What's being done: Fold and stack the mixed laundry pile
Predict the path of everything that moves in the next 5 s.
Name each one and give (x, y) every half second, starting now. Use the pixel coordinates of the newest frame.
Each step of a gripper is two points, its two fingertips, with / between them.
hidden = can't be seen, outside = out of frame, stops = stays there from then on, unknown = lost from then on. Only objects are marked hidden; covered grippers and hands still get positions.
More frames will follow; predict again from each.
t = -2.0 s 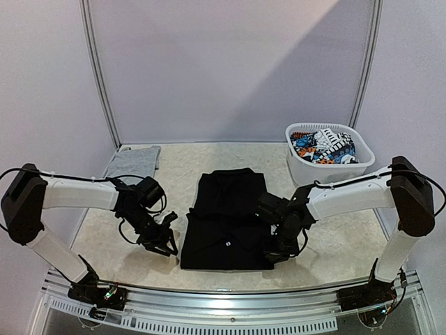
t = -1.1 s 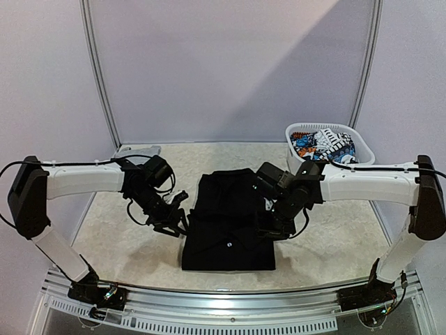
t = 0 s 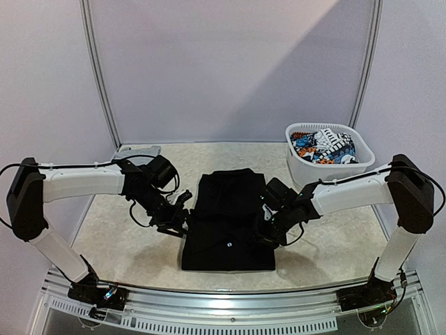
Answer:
robot's left gripper: (183, 236)/(194, 234) (179, 237)/(190, 237) (176, 237)/(187, 238) (181, 239)/(192, 240) (188, 244)/(197, 244) (191, 243)/(199, 244) (203, 235)/(203, 235) (221, 215)/(221, 215) (222, 207)/(226, 205) (205, 186)/(214, 178) (177, 208)/(187, 207)
robot's right gripper: (248, 245)/(255, 247) (244, 232)/(244, 232) (237, 212)/(241, 214) (234, 188)/(243, 194) (248, 193)/(259, 199) (259, 201)/(269, 207) (261, 206)/(272, 212) (264, 208)/(275, 214) (268, 215)/(279, 221) (259, 212)/(270, 217) (215, 212)/(220, 214)

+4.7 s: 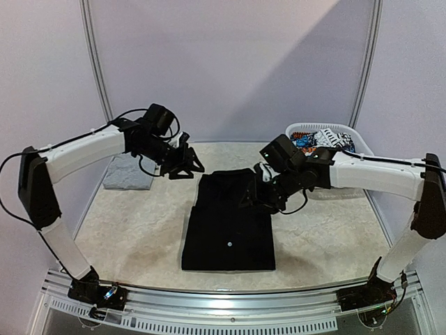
robot's left gripper: (194, 177)/(204, 171) (167, 217)/(177, 217) (153, 211)/(164, 213) (148, 201)/(163, 210) (179, 210)/(189, 233) (208, 241)/(211, 263) (225, 261)/(226, 277) (223, 266)/(223, 278) (227, 268)/(227, 268) (221, 269)/(221, 270) (214, 265)/(214, 266)
robot's right gripper: (239, 207)/(250, 211) (207, 215)/(212, 216) (215, 224)/(218, 225) (216, 217)/(223, 219) (254, 188)/(267, 190) (292, 201)/(319, 208) (298, 208)/(325, 215) (302, 208)/(328, 216) (302, 210)/(327, 217) (266, 198)/(284, 203) (231, 219)/(232, 219)

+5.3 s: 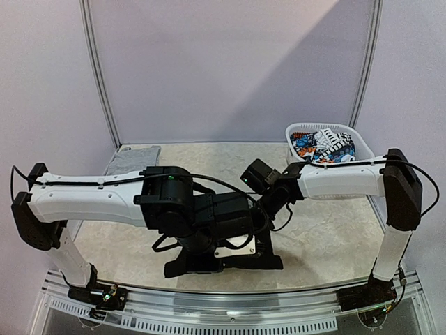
black button-up shirt: (226, 228) (227, 228) (228, 230) (229, 230) (230, 228) (231, 228) (231, 228) (231, 228) (231, 228) (236, 230) (240, 231)
robot's left gripper: (215, 260)/(215, 261) (215, 239)/(215, 239) (219, 222)/(219, 223) (223, 206)/(223, 207) (221, 198)/(221, 198) (228, 198)/(228, 198) (228, 184)/(240, 204) (205, 190)/(211, 197) (205, 228)/(208, 230) (200, 235)/(203, 236) (200, 210)/(204, 211)
robot's right gripper: (236, 239)/(236, 239) (249, 254)/(249, 254) (266, 238)/(267, 238) (314, 214)/(316, 215) (323, 214)/(325, 214) (323, 214)/(324, 215) (318, 211)/(320, 211) (261, 225)/(263, 225) (236, 242)/(236, 242) (251, 257)/(251, 257) (271, 238)/(271, 238)

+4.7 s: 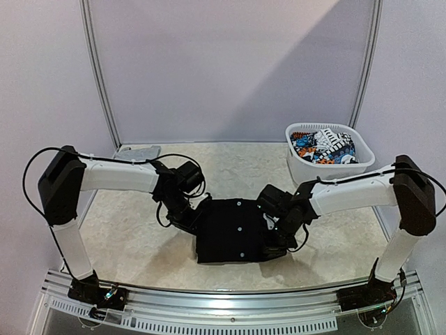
black button-up shirt: (240, 231) (240, 232) (240, 232) (242, 231) (244, 231) (245, 231) (245, 231) (249, 230) (258, 230) (264, 230) (263, 229)
robot's left gripper: (195, 232)/(199, 234) (210, 200)/(214, 201) (219, 208)/(223, 209) (209, 206)/(213, 206) (188, 199)/(200, 200) (169, 208)/(182, 208) (145, 215)/(158, 213) (142, 217)/(154, 215) (144, 218)/(156, 217) (150, 227)/(170, 218) (178, 226)/(193, 210)
robot's right gripper: (264, 257)/(264, 257) (254, 212)/(254, 212) (250, 210)/(250, 210) (255, 214)/(255, 214) (259, 214)/(261, 214) (230, 201)/(239, 200) (197, 239)/(208, 235) (199, 253)/(210, 249) (228, 257)/(232, 255) (234, 254)/(234, 254) (234, 249)/(235, 249)

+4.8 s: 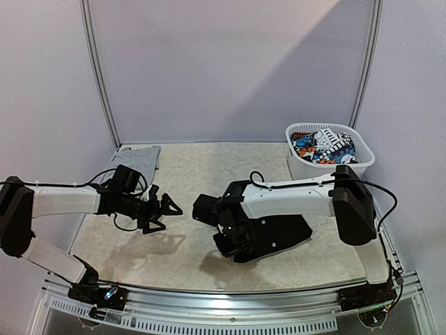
black button-up shirt: (263, 230) (261, 227) (259, 223) (255, 220) (250, 217) (221, 205) (173, 176) (149, 161) (138, 152) (135, 153) (134, 157)
robot's left gripper: (166, 227)/(182, 212) (197, 222)/(211, 206) (210, 224)/(221, 209) (221, 217)/(227, 204) (223, 211)/(224, 211) (197, 180)/(197, 179) (161, 153)/(161, 153) (139, 139)/(140, 139) (131, 131)/(132, 131) (125, 131)/(126, 131) (124, 138)/(124, 138)
robot's right gripper: (235, 251)/(236, 251) (232, 244)/(232, 244) (228, 238)/(228, 238) (223, 232)/(223, 232) (220, 232)/(225, 230) (224, 213)/(246, 210) (243, 218)/(265, 214) (244, 219)/(265, 215) (244, 221)/(265, 217) (245, 224)/(266, 219) (247, 227)/(268, 222)

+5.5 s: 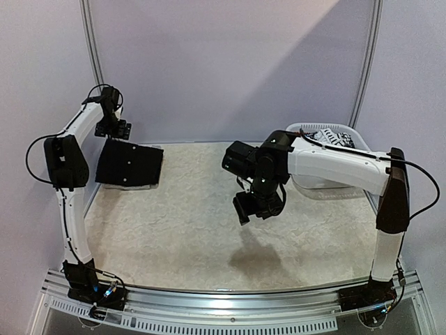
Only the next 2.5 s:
robot's left gripper: (105, 136)/(126, 138) (93, 114)/(116, 112) (96, 121)/(120, 117) (103, 170)/(127, 166) (108, 191)/(132, 190) (113, 193)/(136, 191)
robot's right gripper: (242, 223)/(263, 217) (239, 211)/(261, 205) (233, 178)/(265, 171) (255, 158)/(289, 154) (290, 164)/(322, 170) (308, 163)/(333, 176)

